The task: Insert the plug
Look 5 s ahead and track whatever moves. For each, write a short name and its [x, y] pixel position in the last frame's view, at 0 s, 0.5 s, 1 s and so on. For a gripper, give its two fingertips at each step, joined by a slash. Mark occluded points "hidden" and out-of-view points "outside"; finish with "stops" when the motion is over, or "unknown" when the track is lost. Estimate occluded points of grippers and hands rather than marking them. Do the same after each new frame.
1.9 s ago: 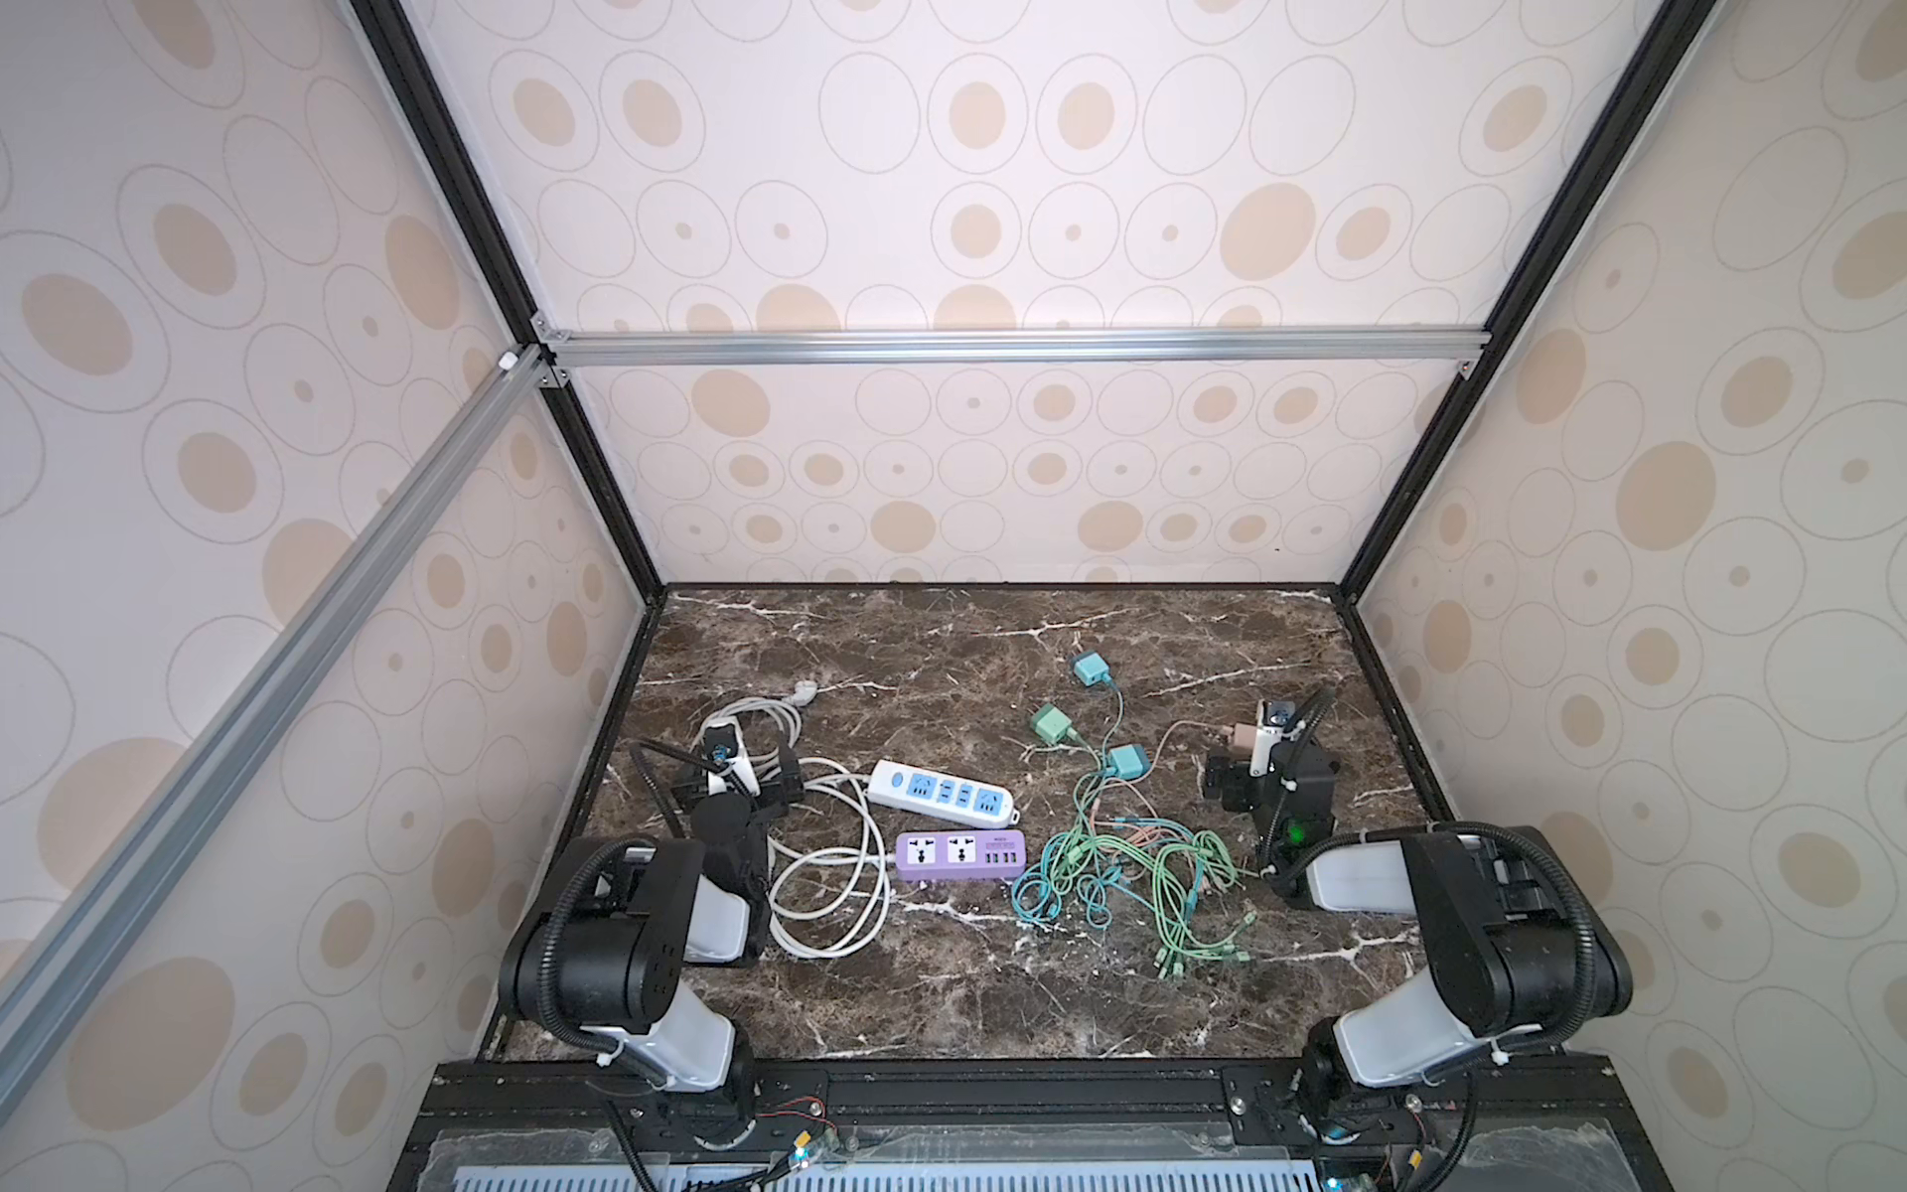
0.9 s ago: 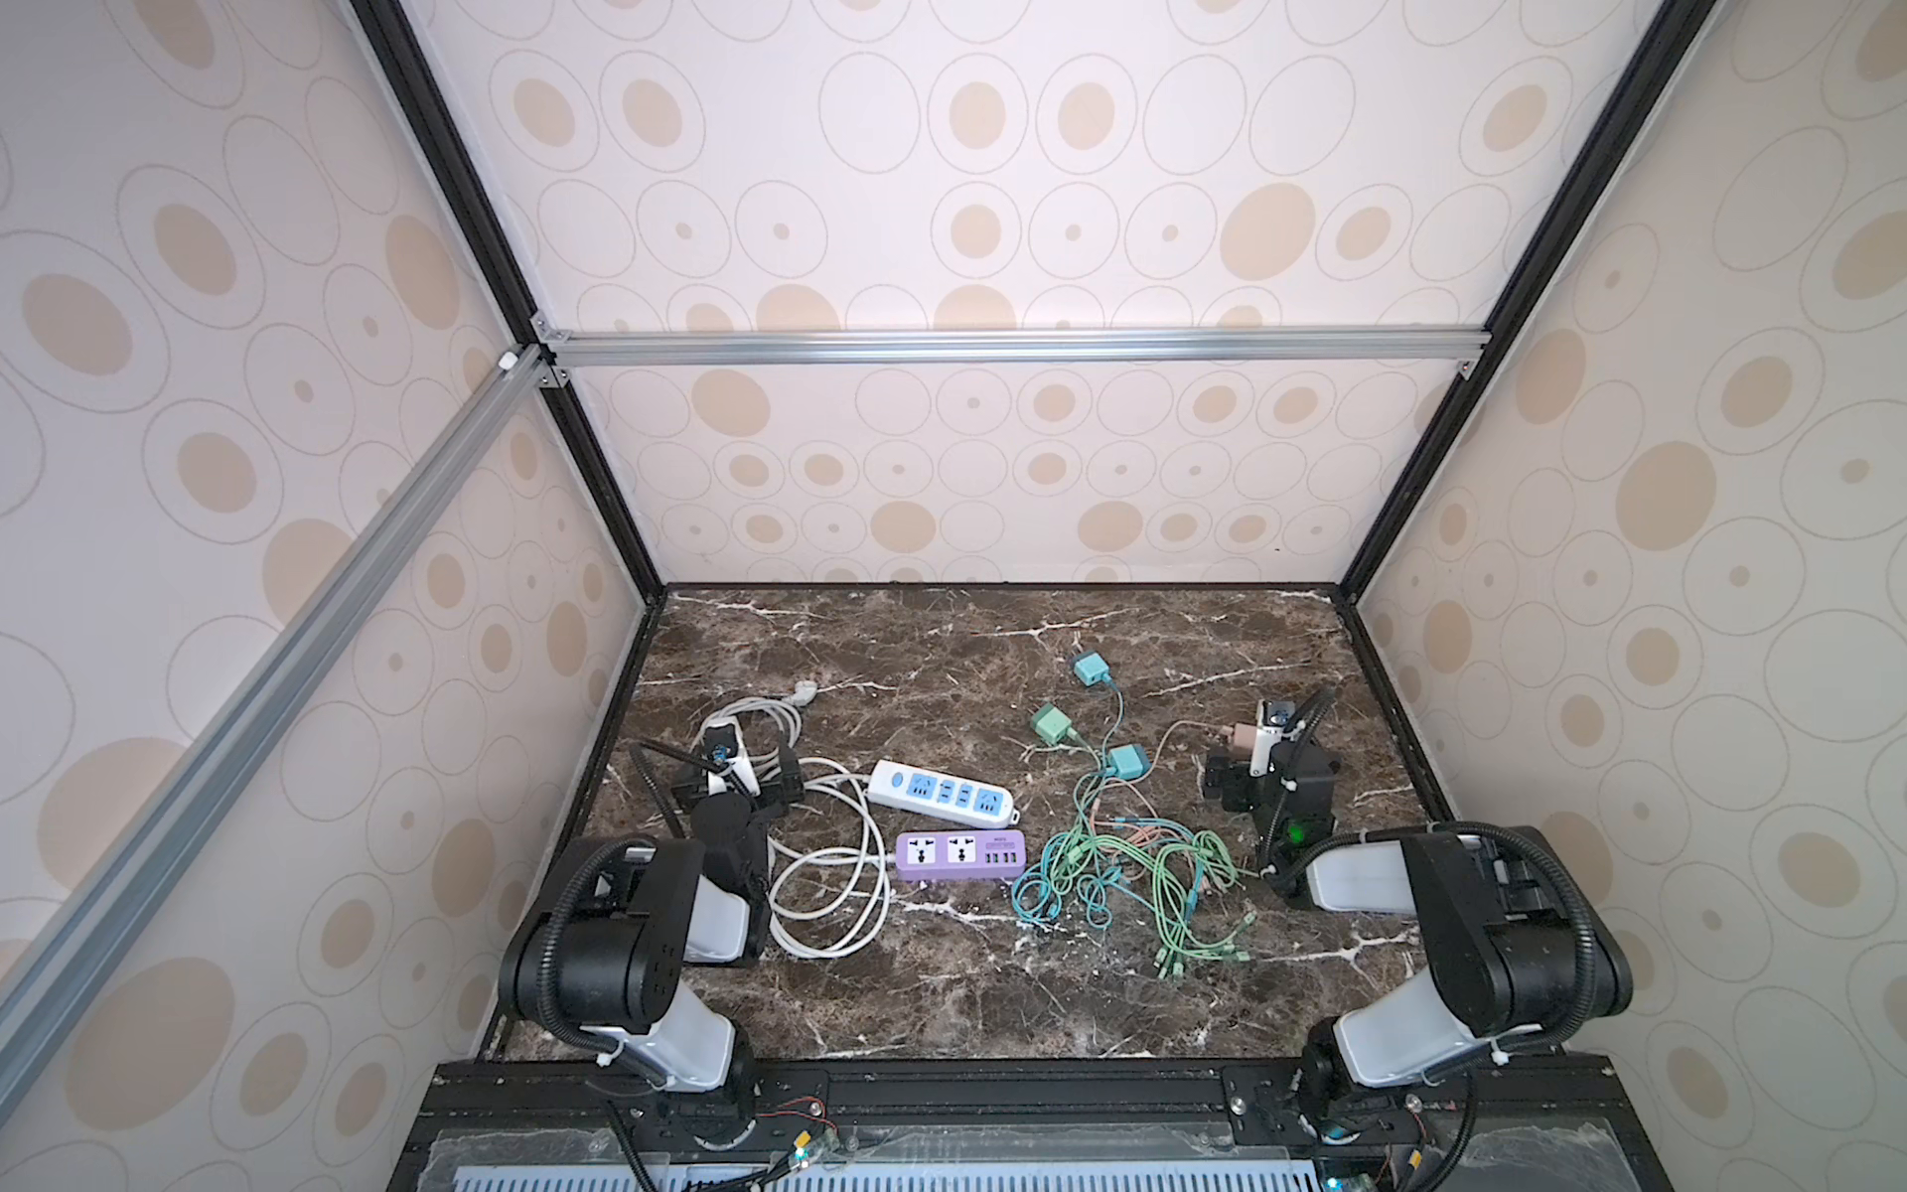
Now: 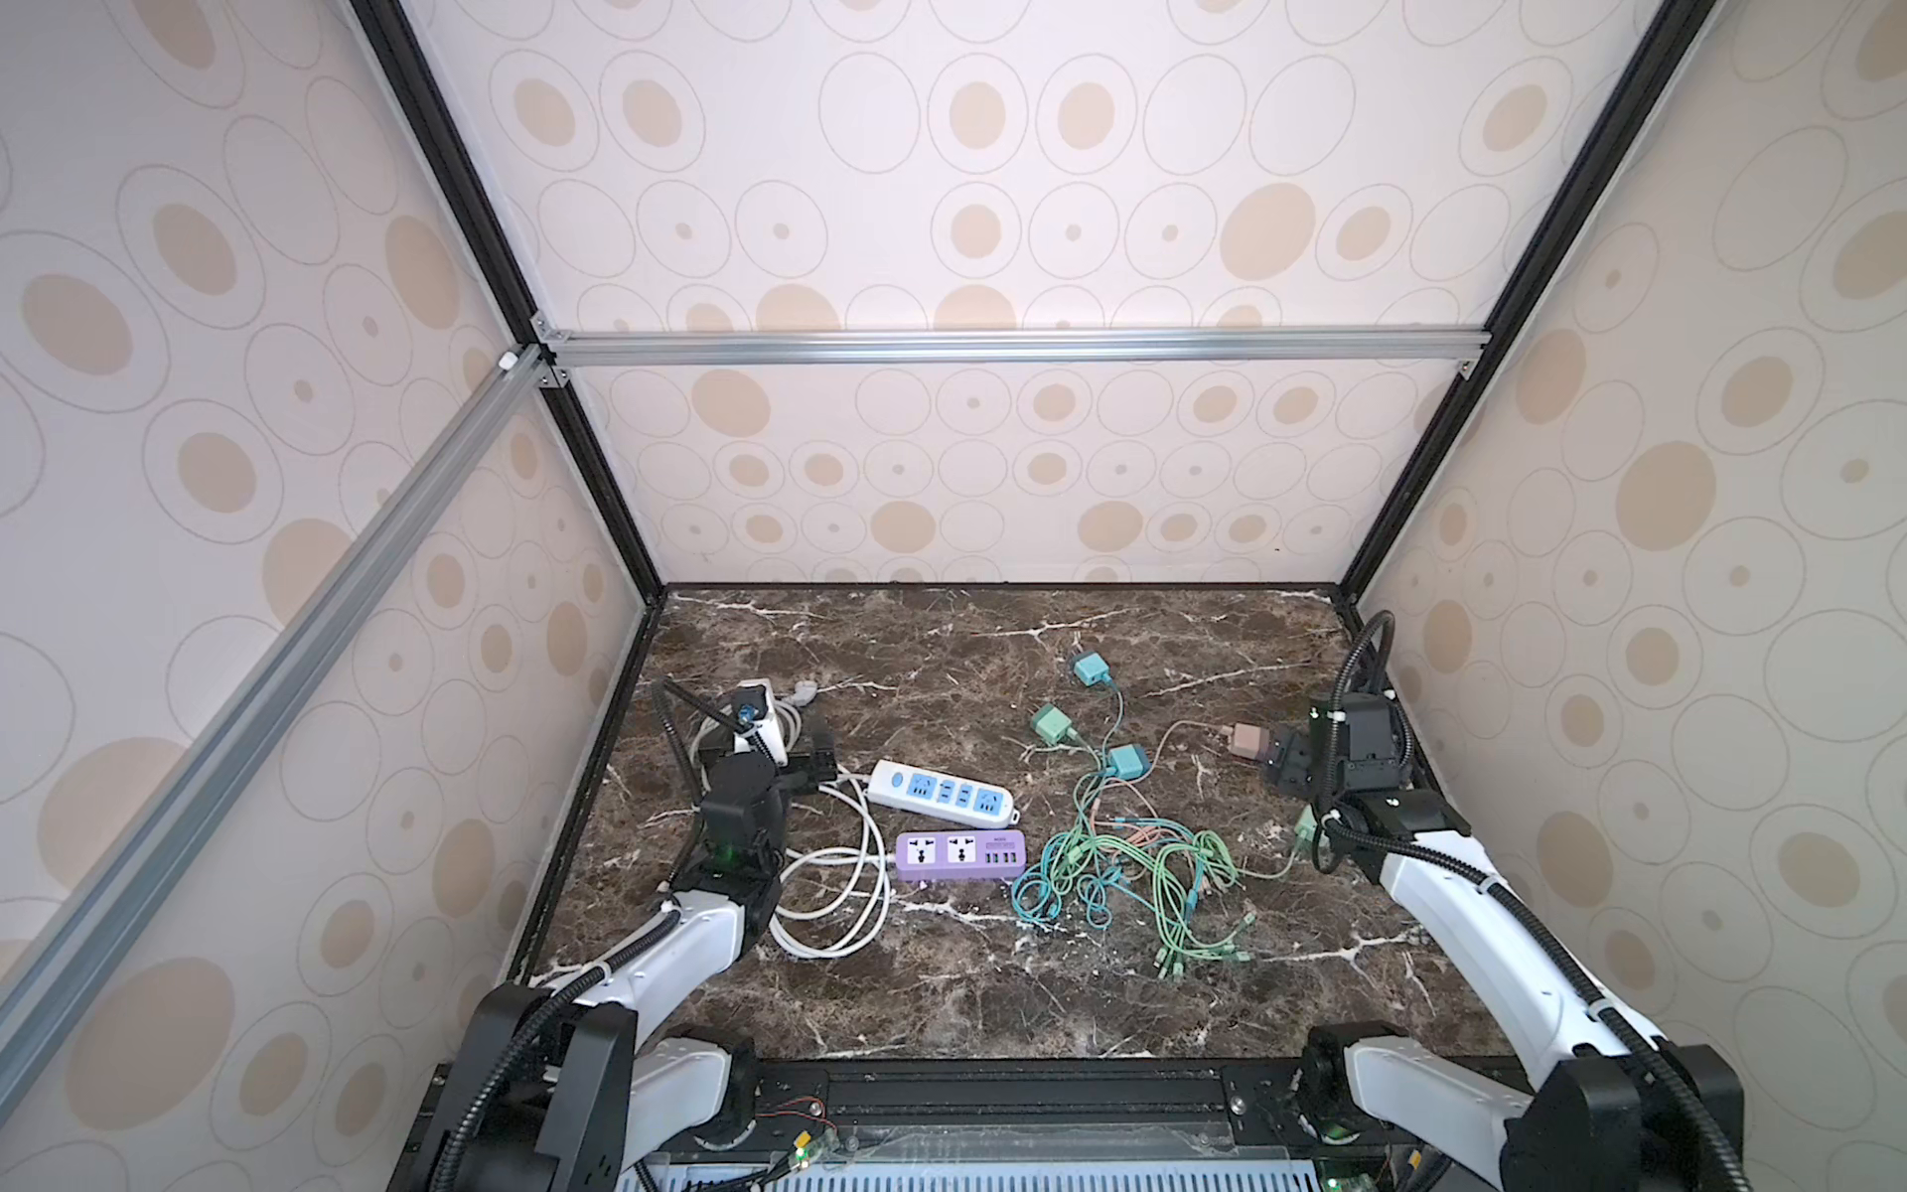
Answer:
light green charger plug: [1308, 825] [1308, 825] [1308, 825] [1308, 825] [1308, 825] [1308, 825] [1308, 825] [1315, 806] [1315, 759] [1262, 717] [1153, 724]
robot's left gripper: [739, 717]/[820, 711] [786, 718]/[864, 717] [792, 729]/[869, 727] [793, 733]/[870, 731] [793, 736]/[870, 734] [793, 736]/[870, 734] [792, 739]/[870, 737] [791, 742]/[869, 739] [803, 732]/[879, 731] [860, 719]/[926, 732] [918, 720]/[964, 744]
robot's right gripper: [1287, 744]/[1365, 770] [1293, 803]/[1357, 828] [1298, 827]/[1352, 853] [1294, 828]/[1339, 852] [1294, 824]/[1337, 844] [1294, 819]/[1333, 837] [1294, 821]/[1329, 838] [1307, 806]/[1337, 820] [1306, 759]/[1335, 772] [1254, 724]/[1284, 726] [1141, 745]/[1166, 727]

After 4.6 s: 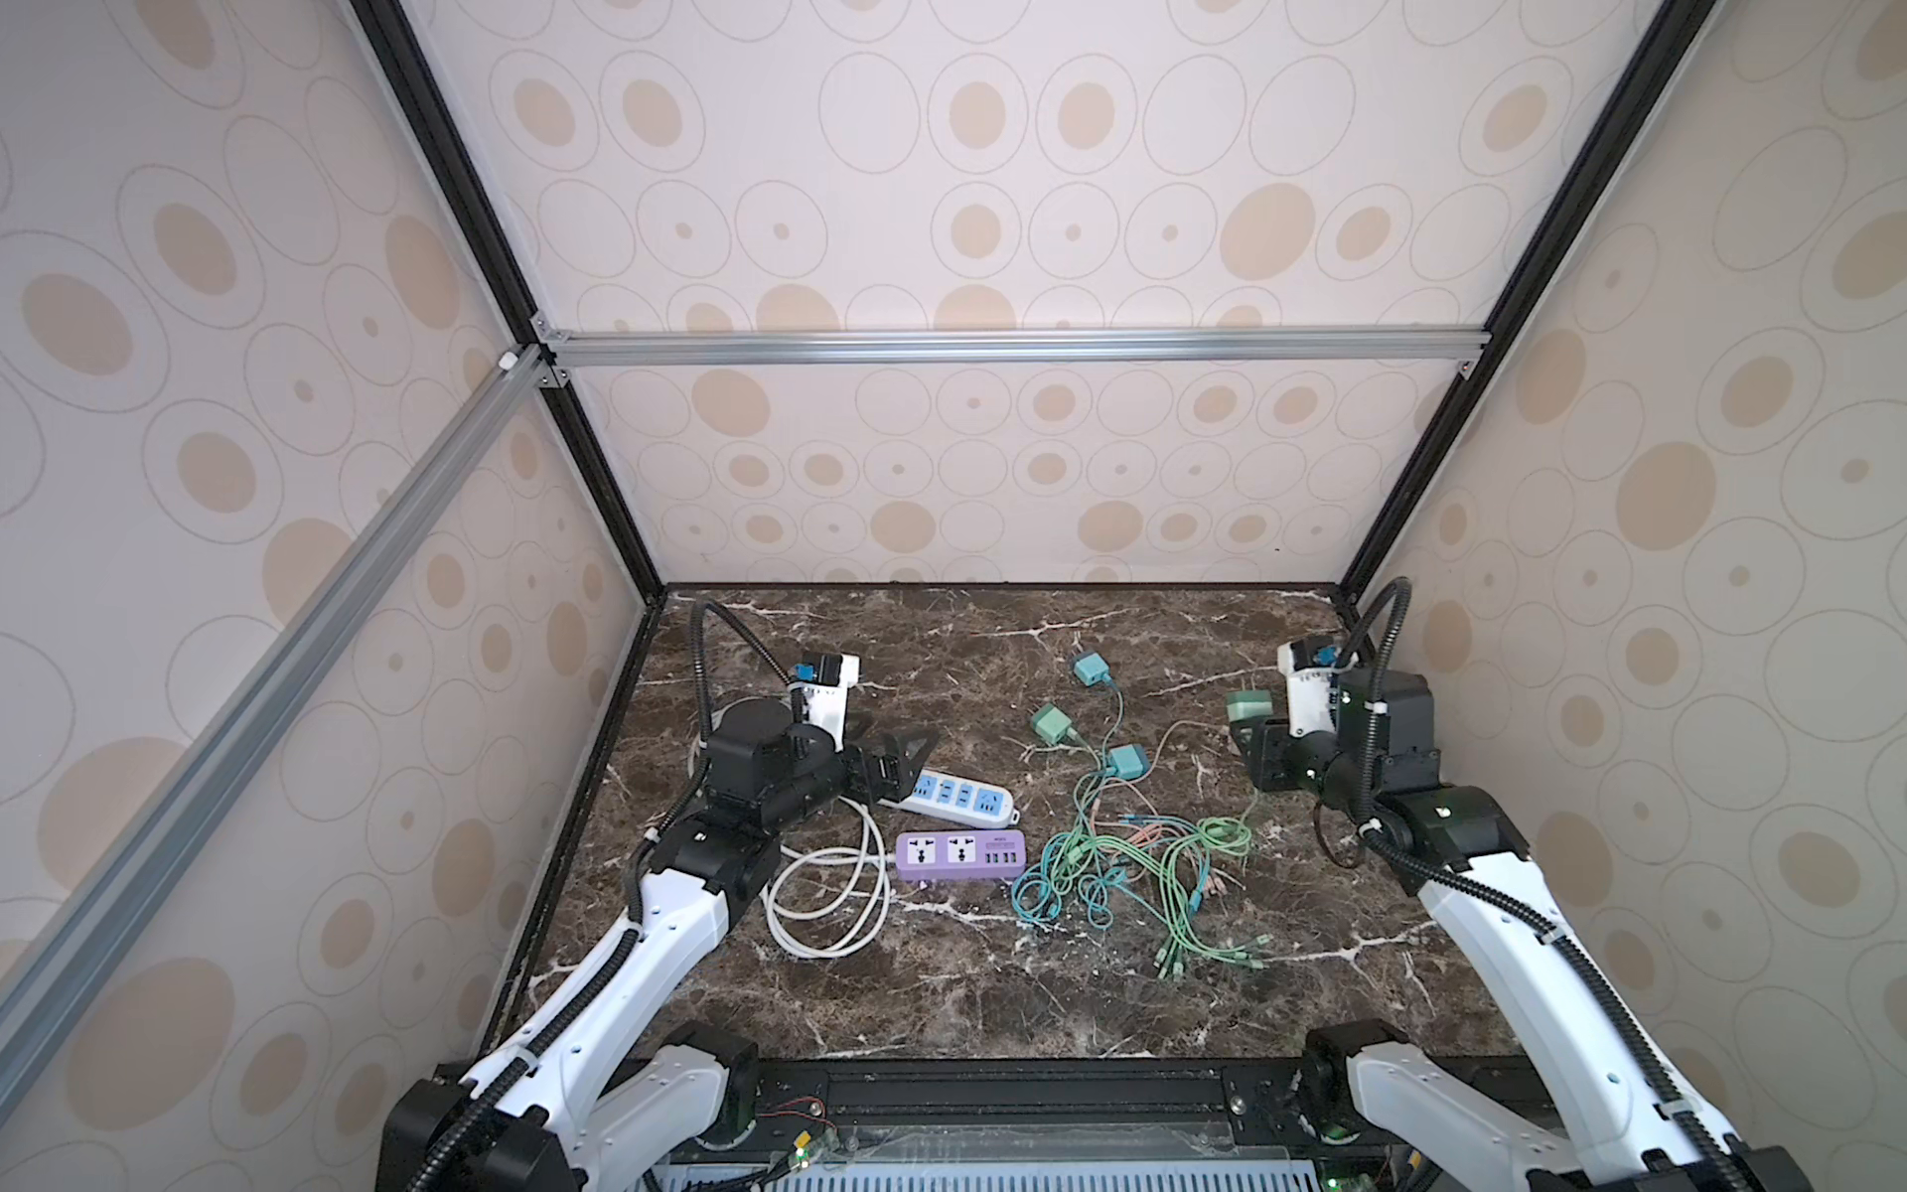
light green charger plug: [1249, 709] [1138, 730] [1069, 751] [1041, 752] [1029, 760] [1023, 763] [1024, 756] [1022, 739] [1018, 720] [1013, 700] [1007, 703]
robot's left gripper: [875, 719]/[936, 734] [931, 725]/[972, 751] [965, 738]/[992, 757] [993, 753]/[1013, 766] [1006, 762]/[1022, 773] [1013, 765]/[1022, 770] [1011, 759]/[1021, 764] [999, 723]/[1011, 728] [1001, 690]/[1011, 698] [1003, 701]/[1009, 712] [1001, 712]/[1004, 725]
robot's right gripper: [1232, 726]/[1262, 724] [1123, 752]/[1147, 731] [1064, 776]/[1083, 748] [1039, 780]/[1057, 749] [1026, 788]/[1042, 756] [1020, 786]/[1036, 754] [1023, 791]/[1051, 747] [1062, 782]/[1104, 735] [1009, 803]/[1023, 770] [1019, 768]/[1024, 734] [1017, 739]/[1016, 710]

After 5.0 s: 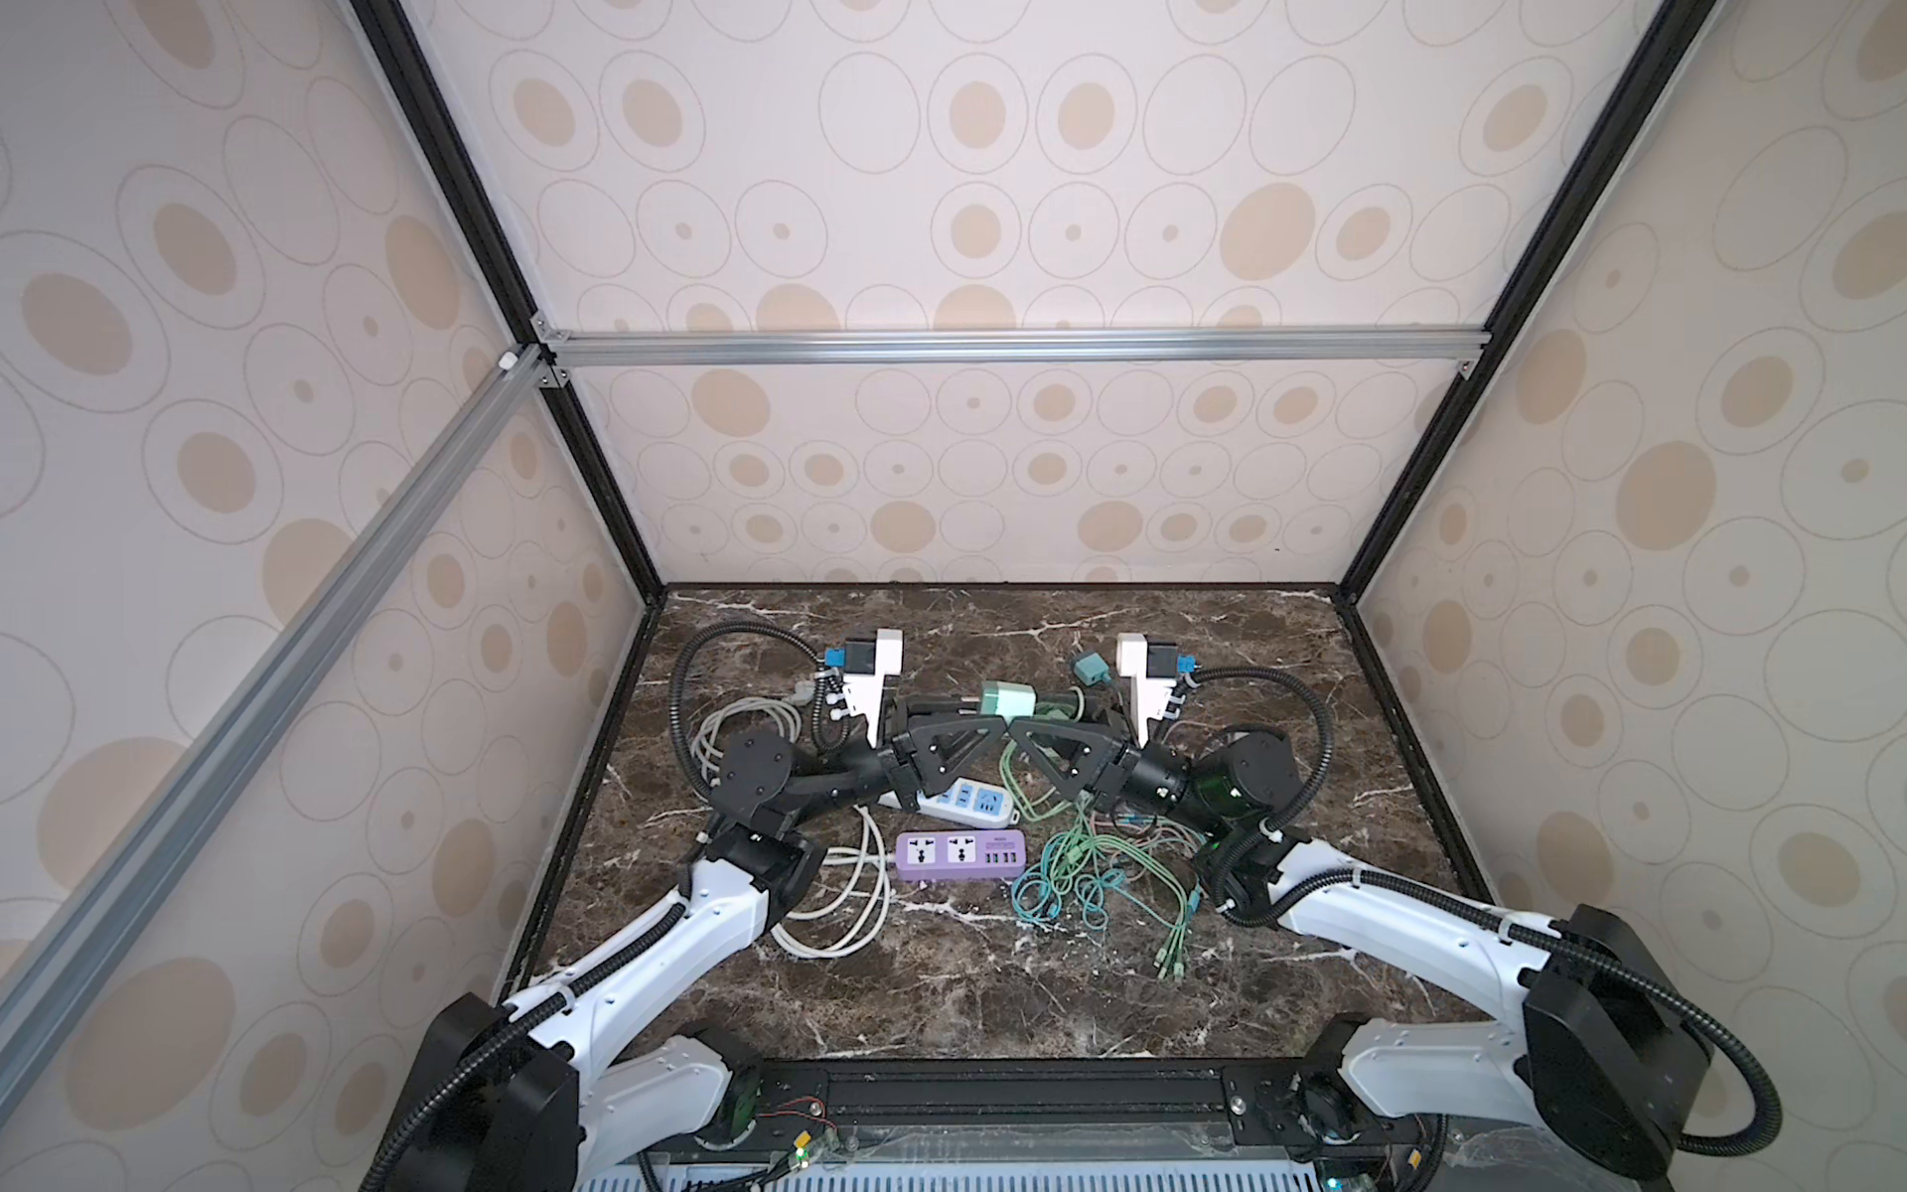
light green charger plug: [1007, 703] [1005, 703] [1006, 706] [1008, 700] [994, 681] [965, 637] [962, 681] [951, 718] [939, 742] [932, 755] [927, 760]
robot's left gripper: [1001, 712]/[1004, 725] [999, 713]/[1001, 727] [999, 714]/[1001, 727] [999, 720]/[1011, 742] [909, 739]/[946, 743] [849, 785]/[886, 777] [850, 800]/[878, 794] [853, 797]/[879, 792] stops
robot's right gripper: [1017, 739]/[1016, 710] [1010, 725]/[1007, 702] [1006, 724]/[1005, 711] [1008, 714]/[1012, 702] [986, 684]/[995, 671] [951, 640]/[960, 627] [941, 680]/[949, 668] [914, 732]/[921, 720] [910, 761]/[917, 748] stops

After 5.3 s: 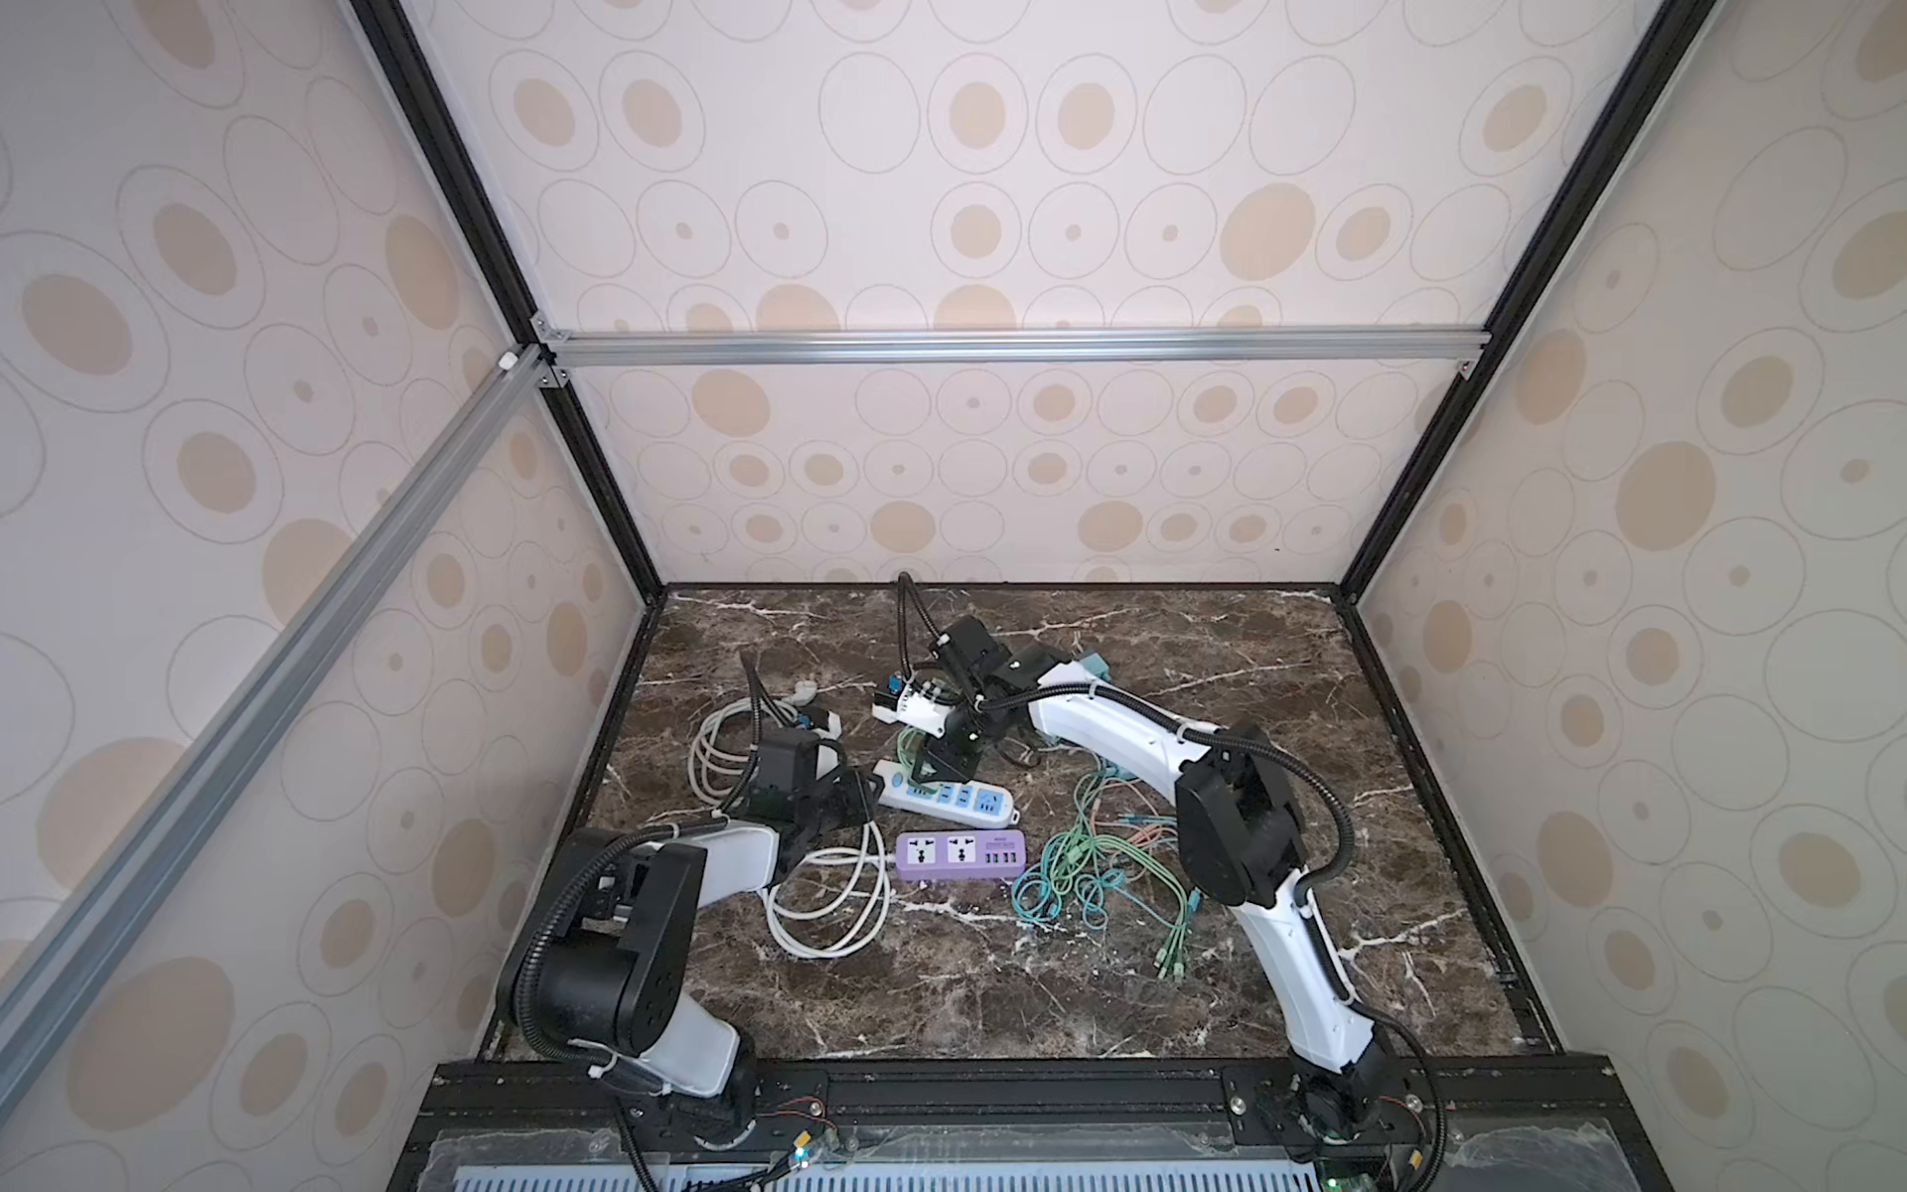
robot's left gripper: [862, 787]/[881, 782] [862, 790]/[881, 785] [862, 792]/[879, 788] [863, 790]/[881, 786] [863, 794]/[880, 790] [863, 793]/[879, 789] [862, 793]/[879, 787] [849, 774]/[871, 767] [834, 780]/[864, 771] [822, 779]/[862, 767] [813, 758]/[860, 747]
robot's right gripper: [912, 775]/[917, 762] [908, 780]/[913, 765] [907, 781]/[912, 766] [906, 781]/[910, 765] [907, 783]/[911, 766] [907, 783]/[911, 768] [906, 784]/[910, 768] [905, 783]/[910, 768] [911, 791]/[921, 766] [930, 804]/[944, 770] [977, 821]/[998, 789]

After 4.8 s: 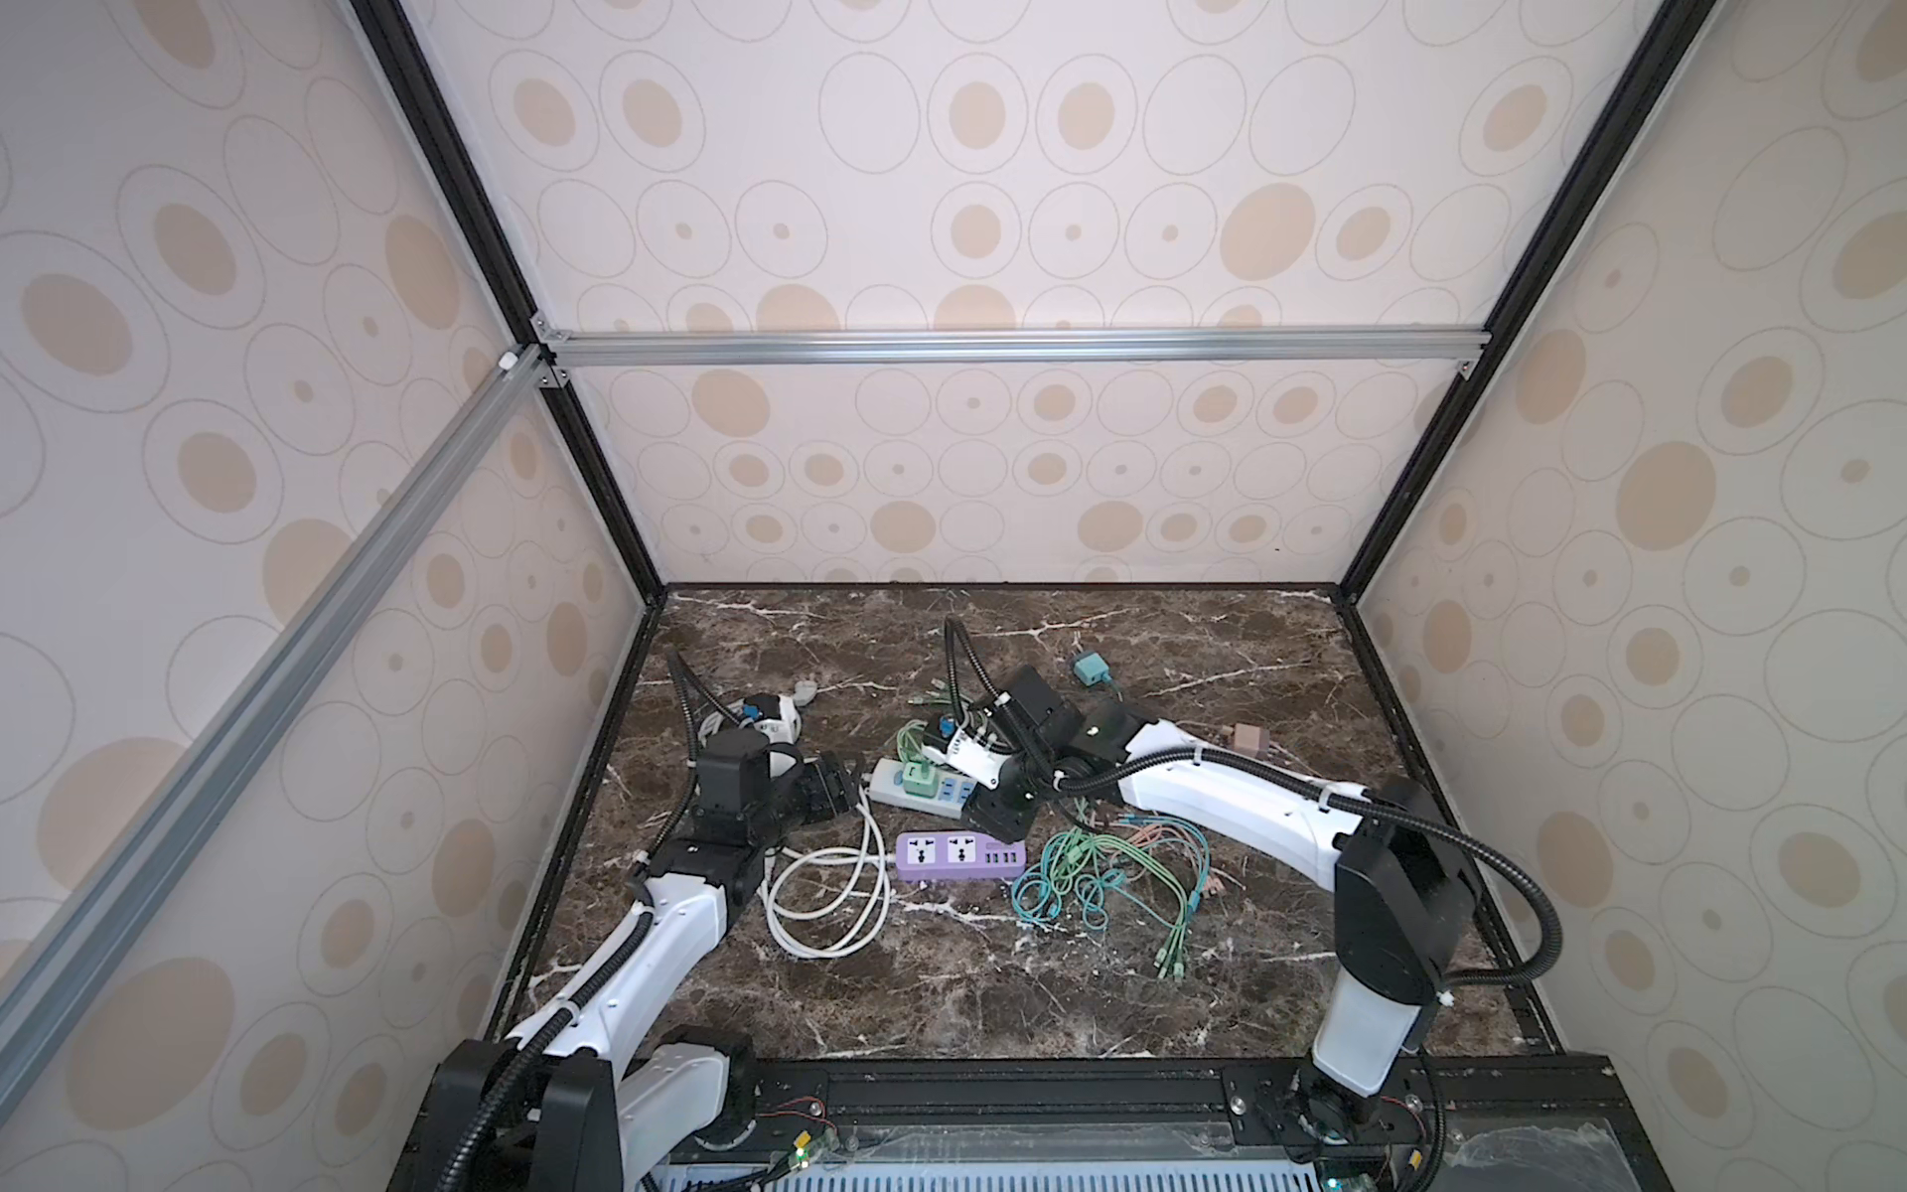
teal charger plug: hidden hidden [1123, 763] hidden hidden hidden hidden hidden hidden hidden [1076, 682]
robot's left gripper: [814, 769]/[860, 758] [813, 761]/[864, 750] [805, 755]/[864, 746] [801, 757]/[861, 751] [800, 756]/[860, 750] [794, 755]/[856, 749] [790, 755]/[852, 748] [789, 756]/[850, 747] [789, 757]/[850, 748] [811, 751]/[869, 746] [856, 740]/[900, 741]
robot's right gripper: [961, 823]/[978, 789] [1017, 779]/[1051, 755] [1088, 718]/[1135, 725] [1096, 729]/[1138, 749] [1097, 737]/[1135, 763] [1097, 741]/[1131, 768] [1101, 748]/[1132, 775] [1095, 731]/[1124, 755] [1098, 739]/[1122, 753] [1093, 718]/[1120, 722] [1065, 697]/[1089, 687]

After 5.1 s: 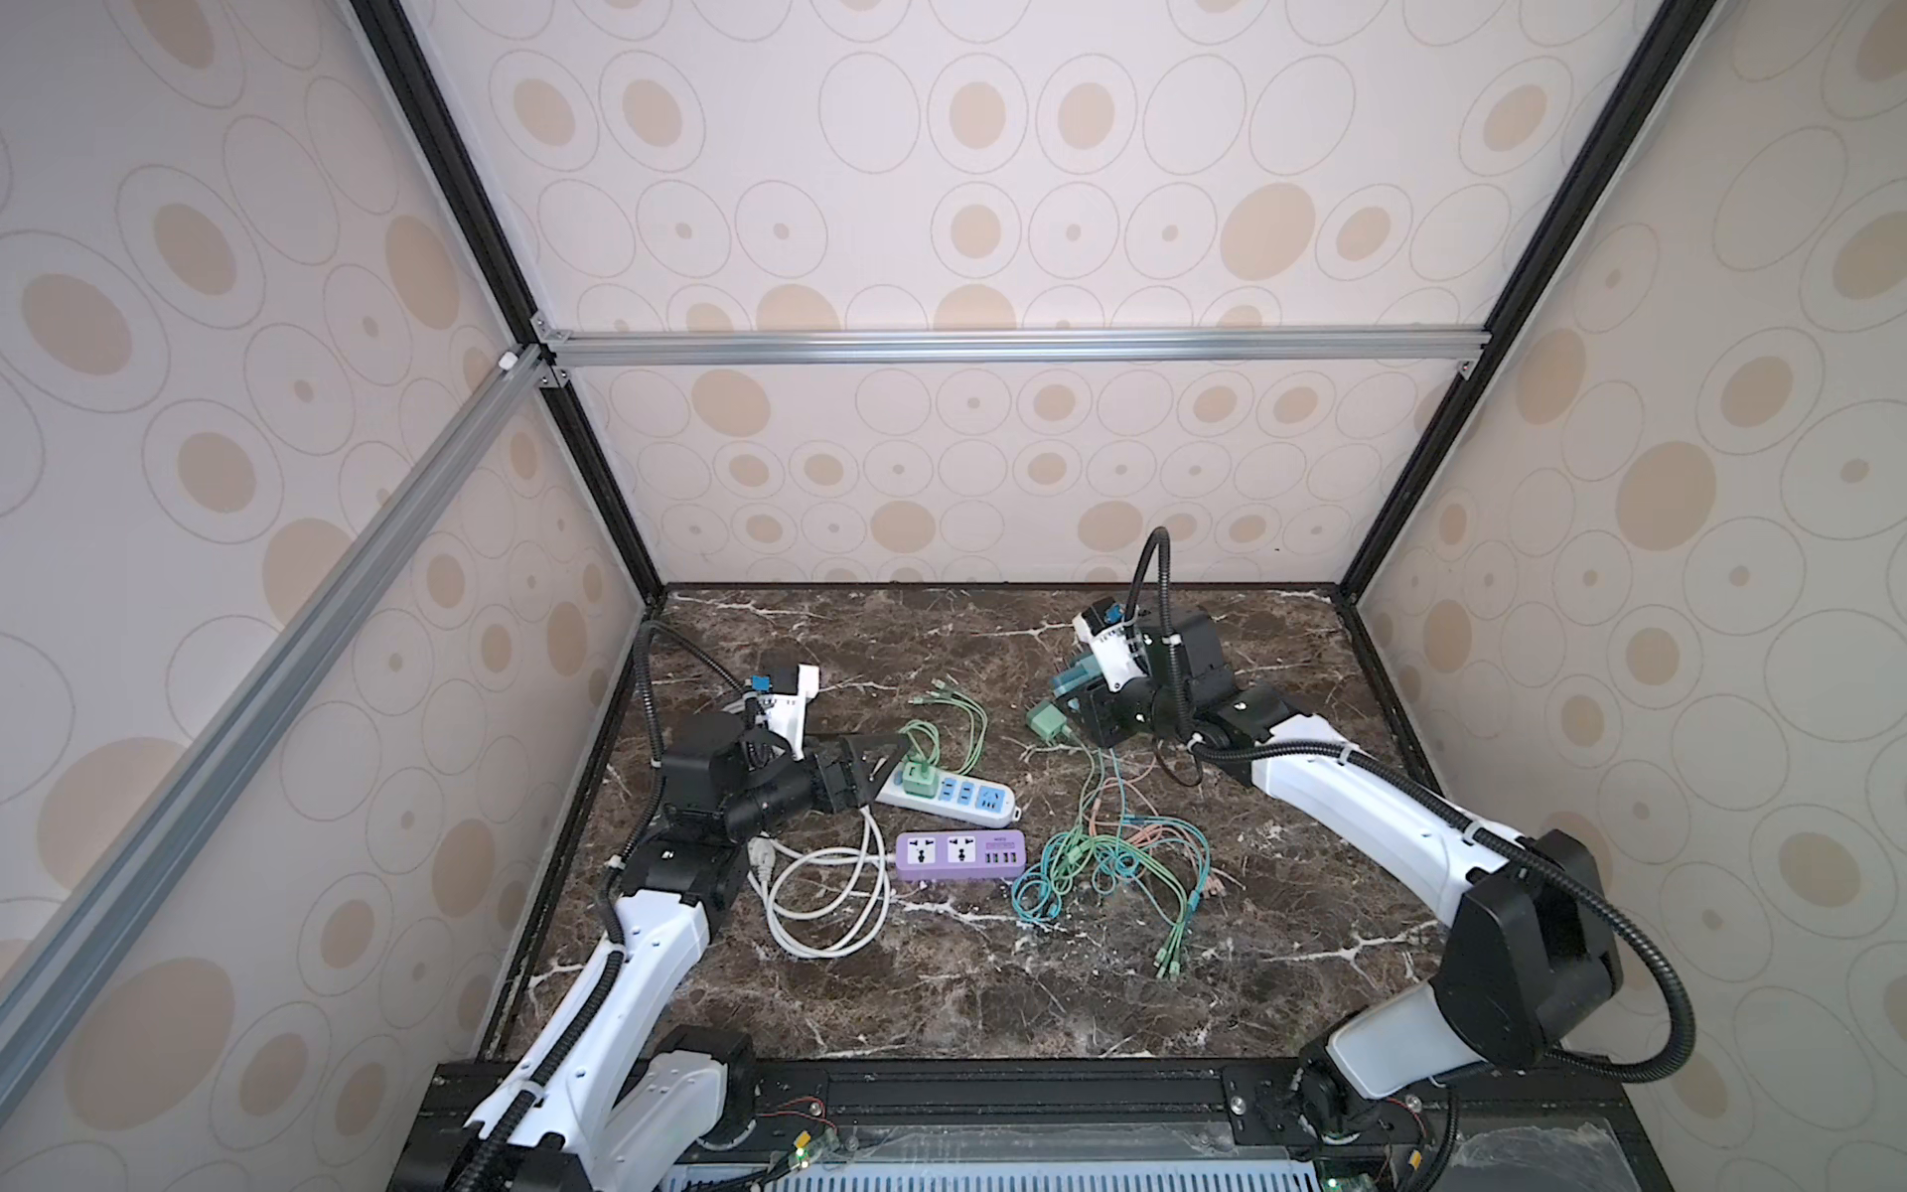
teal charger plug: [1076, 682] [1034, 710] [1010, 728] [1002, 737] [997, 741] [997, 742] [999, 722] [994, 679] [991, 650] stops
robot's left gripper: [864, 738]/[905, 741] [914, 729]/[944, 736] [960, 736]/[986, 744] [969, 743]/[991, 749] [975, 744]/[986, 747] [977, 738]/[986, 741] [981, 722]/[990, 723] [972, 675]/[983, 677] [969, 641]/[977, 646] stops
robot's right gripper: [1059, 701]/[1082, 688] [1019, 734]/[1036, 709] [996, 756]/[1009, 725] [982, 769]/[994, 735] [980, 770]/[991, 736] [982, 764]/[994, 730] [1020, 762]/[1055, 706] [1043, 751]/[1065, 724] [1015, 725]/[1022, 703] [1009, 686]/[1007, 665] [997, 673]/[994, 654]

